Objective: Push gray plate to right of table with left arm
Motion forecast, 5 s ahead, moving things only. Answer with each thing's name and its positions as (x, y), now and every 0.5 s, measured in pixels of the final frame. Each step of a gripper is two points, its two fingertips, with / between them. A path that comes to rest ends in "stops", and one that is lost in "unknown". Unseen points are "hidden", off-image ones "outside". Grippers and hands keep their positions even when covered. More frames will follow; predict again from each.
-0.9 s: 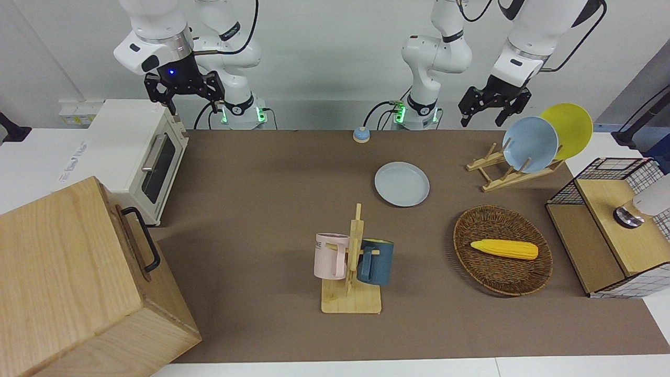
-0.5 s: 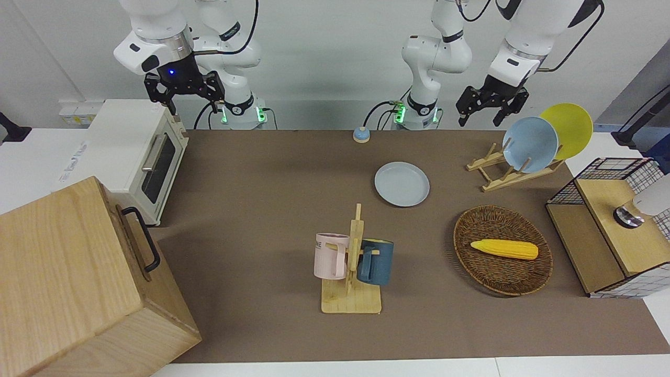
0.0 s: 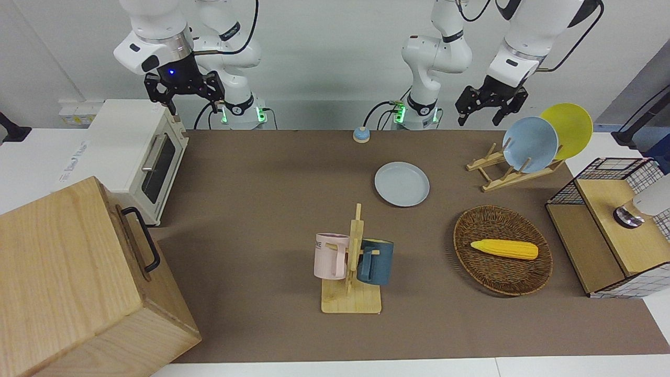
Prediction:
gray plate: (402, 184) (402, 184) (402, 184) (402, 184) (402, 184) (401, 184) (386, 184) (364, 184) (341, 185) (316, 186) (292, 187)
right gripper: (461, 125)/(495, 126) (456, 135)/(490, 134) (442, 153)/(471, 150) (428, 165)/(453, 162) (419, 174)/(433, 172) (417, 177)/(423, 178) (404, 178)/(407, 179) (384, 178)/(387, 179) (361, 179)/(364, 180) (337, 179)/(340, 181) (313, 180)/(316, 182)

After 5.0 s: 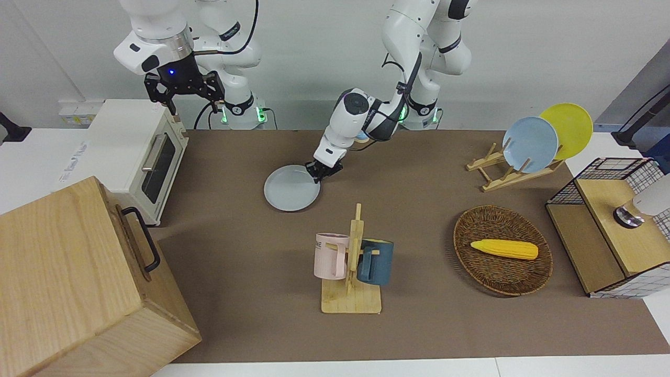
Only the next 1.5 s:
right gripper: (313, 180)/(316, 182) (310, 182)/(327, 181) (340, 182)/(368, 181) (393, 172)/(424, 173)

